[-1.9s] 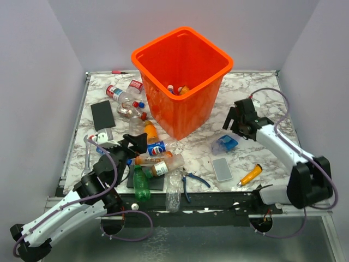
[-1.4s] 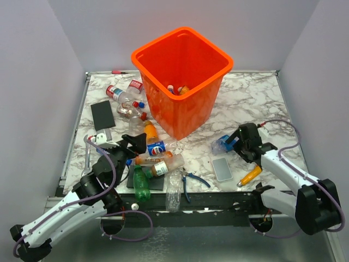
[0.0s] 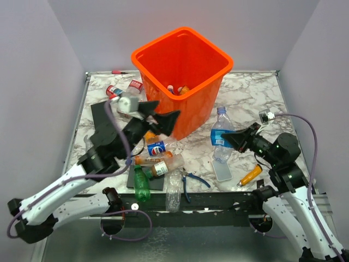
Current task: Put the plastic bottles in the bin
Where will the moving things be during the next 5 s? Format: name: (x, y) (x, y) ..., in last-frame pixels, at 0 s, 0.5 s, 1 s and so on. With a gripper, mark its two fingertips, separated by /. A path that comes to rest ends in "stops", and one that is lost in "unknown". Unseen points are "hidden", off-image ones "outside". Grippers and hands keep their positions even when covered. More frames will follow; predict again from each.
clear bottle with wide blue label: (222, 136) (223, 145) (223, 138) (220, 120) (192, 53) hidden hidden hidden hidden hidden hidden
robot's left gripper: (159, 102)/(179, 111) (213, 105)/(227, 118) (225, 117)/(231, 123) (223, 110)/(227, 113) (163, 18)/(173, 20) (175, 23)/(183, 24) (177, 47)/(198, 57) (146, 45)/(174, 53) (117, 121)/(138, 118) (120, 132)/(139, 128) (120, 132)/(138, 128)
robot's right gripper: (222, 133)/(224, 132) (222, 141)/(223, 139) (222, 141)/(223, 139) (224, 143)/(233, 129) (244, 132)/(257, 124) (240, 132)/(253, 132) (238, 132)/(252, 133) (239, 127)/(254, 130) (210, 142)/(221, 143) (180, 169)/(191, 167) (175, 191)/(191, 188)

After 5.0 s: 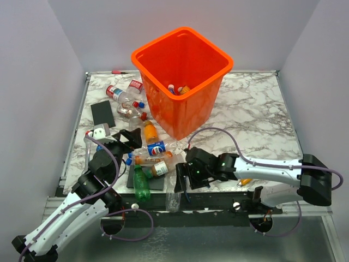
clear unlabelled bottle with white cap: (174, 190) (172, 190) (170, 189) (176, 175) (204, 153) (232, 138) (234, 129) (235, 126) (237, 125) (247, 113) (249, 112)
brownish bottle with green cap: (165, 166) (164, 166) (162, 165) (154, 165) (152, 175) (150, 184) (148, 185) stops
green plastic bottle: (141, 184) (141, 184) (140, 184) (133, 185) (130, 188) (129, 192) (129, 195) stops
water bottle with blue cap and label: (111, 153) (111, 153) (110, 153) (105, 151) stops
robot's left gripper: (120, 132)/(138, 128) (120, 132)/(139, 128) (120, 132)/(138, 128) (120, 132)/(138, 128) (121, 133)/(139, 128) (122, 133)/(140, 129) (123, 133)/(141, 129) (124, 133)/(142, 130) (124, 133)/(142, 130) (126, 120)/(145, 117) (177, 68)/(191, 78)
robot's right gripper: (175, 191)/(191, 188) (170, 195)/(186, 192) (166, 195)/(176, 193) (172, 188)/(178, 187) (209, 173)/(216, 173) (231, 137)/(237, 138) (227, 138)/(240, 139) (226, 139)/(242, 142) (228, 137)/(237, 140) (241, 121)/(249, 124) (232, 137)/(237, 130)

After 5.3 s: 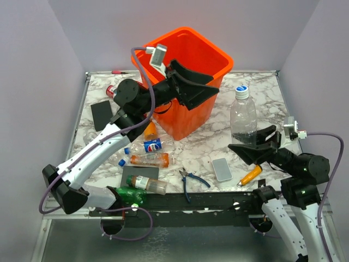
clear unlabelled bottle with white cap: (243, 120) (238, 117) (236, 119) (233, 119) (217, 104) (182, 68) (185, 60) (188, 57) hidden hidden hidden
robot's left gripper: (212, 76)/(217, 87) (224, 81)/(229, 97) (231, 82)/(235, 94) (235, 88)/(237, 92) (217, 78)/(220, 84) (160, 43)/(167, 46) (180, 36)/(188, 39) (190, 38)/(197, 39) (195, 64)/(202, 67) (170, 46)/(195, 50) (112, 101)/(133, 95)
robot's right gripper: (230, 142)/(233, 133) (226, 141)/(228, 132) (225, 142)/(226, 133) (224, 144)/(226, 132) (236, 147)/(239, 124) (248, 147)/(258, 131) (235, 142)/(247, 141) (233, 146)/(244, 147) (232, 145)/(243, 147) (232, 143)/(244, 145) (225, 142)/(238, 149)

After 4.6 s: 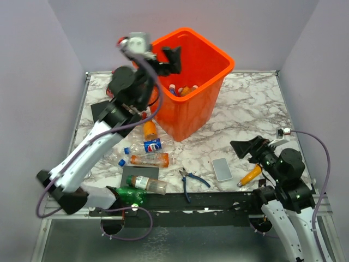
brownish bottle with green cap: (147, 185) (147, 185) (147, 185) (147, 185) (147, 185) (147, 184) (148, 183) (161, 175) (186, 160) (188, 149) (184, 147)
robot's left gripper: (153, 45)/(179, 46) (114, 114)/(135, 108) (111, 134)/(128, 124) (109, 135)/(127, 126) (107, 135)/(125, 126) (107, 135)/(125, 126) (107, 135)/(126, 126) (104, 135)/(122, 126) (149, 113)/(162, 121) (176, 117)/(179, 130) (185, 121)/(186, 129)
robot's right gripper: (232, 141)/(244, 144) (222, 144)/(234, 150) (189, 170)/(202, 167) (161, 181)/(171, 164) (155, 190)/(159, 172) (157, 197)/(160, 180) (157, 195)/(159, 185) (172, 187)/(176, 176) (186, 176)/(191, 168) (186, 167)/(190, 156) (180, 167)/(184, 155)

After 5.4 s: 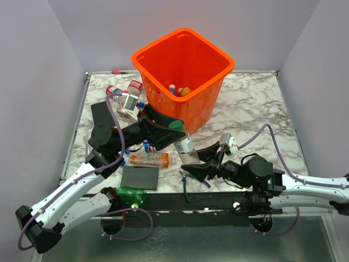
brownish bottle with green cap: (185, 146) (184, 146) (183, 147) (159, 97) (182, 33) (176, 55) (172, 74) hidden hidden hidden hidden
robot's left gripper: (183, 121)/(185, 131) (183, 122)/(184, 131) (182, 122)/(183, 127) (146, 70)/(153, 78) (175, 9)/(186, 12) (176, 43)/(184, 45) (165, 51)/(186, 55) (124, 54)/(148, 53) (100, 125)/(120, 119) (95, 130)/(113, 122) (94, 131)/(112, 123)
robot's right gripper: (182, 164)/(187, 153) (180, 163)/(185, 153) (176, 167)/(187, 148) (189, 158)/(199, 144) (199, 159)/(215, 154) (201, 161)/(217, 160) (206, 156)/(224, 156) (206, 156)/(224, 152) (168, 178)/(181, 165) (137, 189)/(147, 174) (134, 199)/(143, 183)

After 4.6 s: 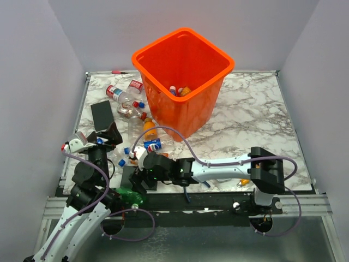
green plastic bottle: (129, 195) (129, 195) (129, 195) (138, 188) (172, 171) (185, 163) (185, 162) (185, 159) (187, 148) (184, 149) (182, 146)
robot's left gripper: (95, 131)/(113, 122) (94, 131)/(112, 123) (94, 131)/(113, 123) (93, 132)/(111, 123) (94, 132)/(112, 123) (97, 132)/(115, 122) (96, 132)/(114, 123) (97, 132)/(115, 123) (122, 127)/(138, 123) (157, 120)/(164, 125) (170, 125)/(174, 127)
robot's right gripper: (132, 190)/(142, 174) (135, 200)/(143, 184) (135, 202)/(141, 190) (148, 195)/(154, 184) (191, 183)/(202, 177) (183, 178)/(199, 173) (181, 172)/(198, 166) (184, 169)/(195, 164) (188, 163)/(197, 156) (182, 165)/(186, 156) (179, 163)/(183, 152)

